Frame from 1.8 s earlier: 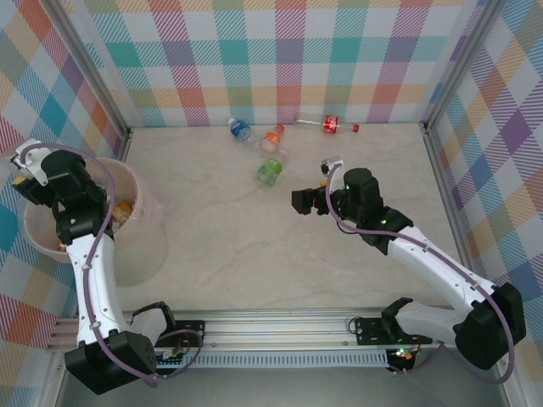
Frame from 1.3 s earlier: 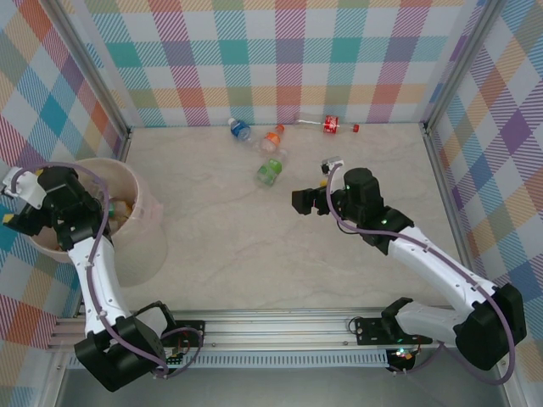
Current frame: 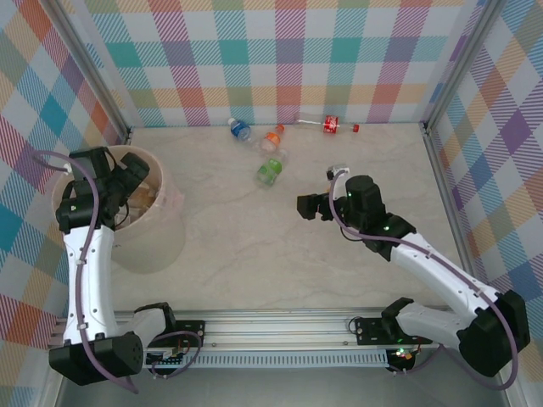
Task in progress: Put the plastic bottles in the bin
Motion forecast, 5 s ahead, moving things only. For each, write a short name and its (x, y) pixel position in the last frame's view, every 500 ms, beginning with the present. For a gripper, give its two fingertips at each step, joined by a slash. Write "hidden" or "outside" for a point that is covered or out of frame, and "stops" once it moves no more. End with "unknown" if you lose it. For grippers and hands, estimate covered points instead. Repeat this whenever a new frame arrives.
green-label bottle: (271, 170) (271, 170) (271, 170) (271, 170) (271, 170) (270, 169) (270, 167) (265, 161) (251, 149) hidden hidden
robot's left gripper: (113, 193)/(137, 166) (139, 184)/(162, 159) (217, 161)/(250, 154) (250, 166)/(281, 171) (262, 164)/(289, 171) (259, 167)/(282, 172) (259, 174)/(273, 177) (265, 160)/(280, 163) (250, 153)/(266, 155) (218, 142)/(235, 142) (151, 123)/(172, 120)
robot's right gripper: (300, 198)/(326, 191) (302, 192)/(329, 192) (316, 185)/(343, 193) (324, 190)/(351, 196) (332, 195)/(360, 200) (332, 197)/(361, 202) (335, 197)/(364, 202) (330, 197)/(359, 201) (310, 204)/(332, 198) (293, 210)/(313, 199) (291, 207)/(312, 195)

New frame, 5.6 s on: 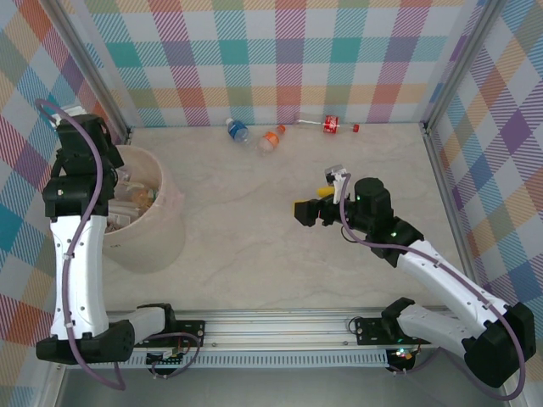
beige lined bin: (118, 207) (118, 207) (118, 207) (113, 206) (105, 205) (105, 205) (108, 205) (112, 205) stops
clear bottle with green cap: (124, 194) (124, 194) (124, 194) (119, 193) (113, 192) hidden hidden hidden (121, 191) stops
robot's left gripper: (75, 151)/(96, 144) (57, 167)/(79, 159) (54, 170)/(93, 153) (95, 184)/(124, 161) (95, 192)/(121, 167) (122, 178)/(148, 153) (158, 177)/(182, 157) (156, 163)/(181, 143) (213, 138)/(239, 130) (264, 148)/(291, 142) (263, 165)/(290, 158)
robot's right gripper: (293, 203)/(316, 192) (290, 204)/(313, 194) (288, 201)/(311, 190) (288, 200)/(311, 189) (292, 200)/(315, 188) (297, 195)/(323, 188) (304, 189)/(332, 189) (322, 165)/(349, 172) (338, 136)/(363, 142) (338, 109)/(360, 116) (337, 116)/(357, 121)

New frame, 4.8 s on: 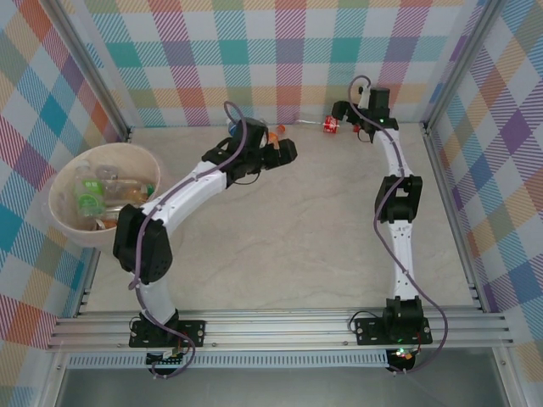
red-label cola bottle: (325, 124) (318, 125) (309, 135) (303, 141) (312, 146) (310, 157) (298, 174) (289, 183) (263, 182) (201, 179) (139, 175)
robot's left gripper: (265, 160)/(291, 152) (264, 169)/(290, 162) (258, 166)/(283, 157) (250, 168)/(275, 158) (251, 172)/(276, 162) (266, 168)/(285, 154) (272, 170)/(292, 155) (275, 169)/(289, 158) (263, 159)/(274, 151) (173, 120)/(190, 113) (75, 134)/(95, 122)
robot's right gripper: (337, 108)/(358, 113) (333, 121)/(350, 127) (319, 131)/(333, 134) (303, 147)/(319, 143) (304, 152)/(314, 147) (315, 161)/(327, 158) (293, 186)/(304, 182) (285, 194)/(293, 189) (283, 194)/(297, 181) (294, 179)/(315, 164) (295, 176)/(318, 165)

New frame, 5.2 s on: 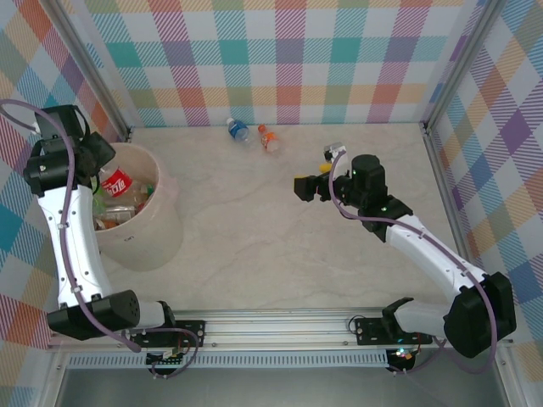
red-label cola bottle: (110, 174) (113, 194) (113, 198) stops
robot's left gripper: (82, 161)/(99, 148) (78, 186)/(107, 164) (66, 176)/(98, 148) (108, 148)/(134, 122) (208, 129)/(238, 115) (232, 135)/(261, 123) (229, 140)/(254, 128) (228, 143)/(250, 132) (234, 146)/(248, 138) stops
robot's right gripper: (295, 178)/(319, 168) (294, 180)/(318, 171) (294, 180)/(318, 171) (300, 175)/(326, 167) (306, 173)/(333, 166) (314, 176)/(343, 171) (315, 178)/(344, 174) (310, 177)/(339, 172) (306, 176)/(334, 171) (303, 176)/(330, 170) (299, 182)/(324, 172)

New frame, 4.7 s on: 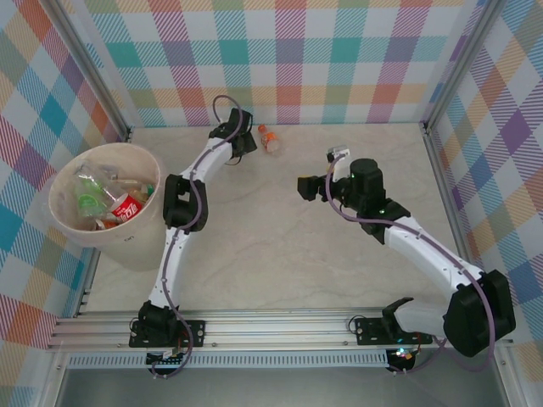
clear bottle with green cap: (121, 191) (121, 191) (121, 191) hidden (121, 191) hidden hidden (111, 195) stops
green-label bottle: (89, 192) (89, 192) (89, 192) hidden hidden hidden (75, 197) (68, 201) stops
blue-label bottle: hidden hidden (222, 119) (163, 122) (132, 155) (130, 170) hidden hidden (132, 179) stops
robot's left gripper: (234, 151)/(249, 145) (234, 146)/(251, 141) (218, 142)/(236, 135) (160, 142)/(182, 133) (116, 167)/(136, 154) (118, 171)/(146, 148) (144, 165)/(169, 143) (145, 179)/(168, 155) (136, 157)/(161, 132) (193, 142)/(223, 127) (217, 152)/(246, 140)
robot's right gripper: (300, 178)/(326, 169) (300, 182)/(324, 171) (295, 189)/(315, 175) (291, 188)/(311, 175) (291, 187)/(310, 174) (292, 186)/(312, 173) (293, 186)/(313, 173) (294, 188)/(314, 175) (295, 187)/(316, 174) (301, 180)/(327, 174) (295, 173)/(320, 170)

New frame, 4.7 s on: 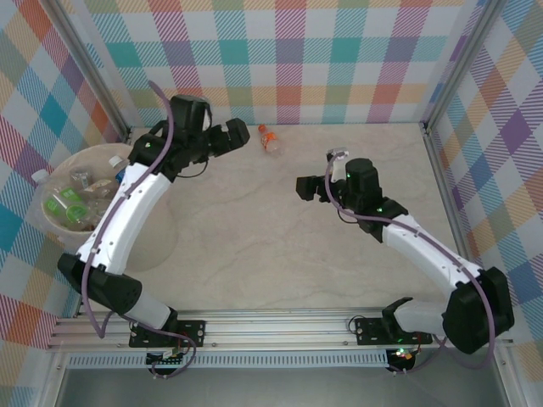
orange-label bottle: (270, 140) (270, 140) (270, 140) (269, 141) (269, 142) (269, 143) (280, 151) (282, 177) (271, 182) (249, 171) (227, 160)
robot's left gripper: (212, 145)/(242, 133) (218, 159)/(247, 146) (215, 164)/(244, 152) (214, 171)/(243, 158) (214, 174)/(242, 161) (217, 175)/(245, 162) (231, 181)/(254, 165) (255, 179)/(271, 162) (270, 183)/(281, 173) (268, 180)/(278, 173) (224, 161)/(237, 154)
robot's right gripper: (299, 179)/(325, 175) (289, 166)/(314, 162) (276, 146)/(298, 145) (270, 148)/(291, 151) (265, 146)/(281, 151) (266, 151)/(277, 154) (281, 164)/(291, 166) (285, 193)/(293, 191) (276, 198)/(283, 194) (275, 203)/(286, 195) (285, 202)/(301, 183)

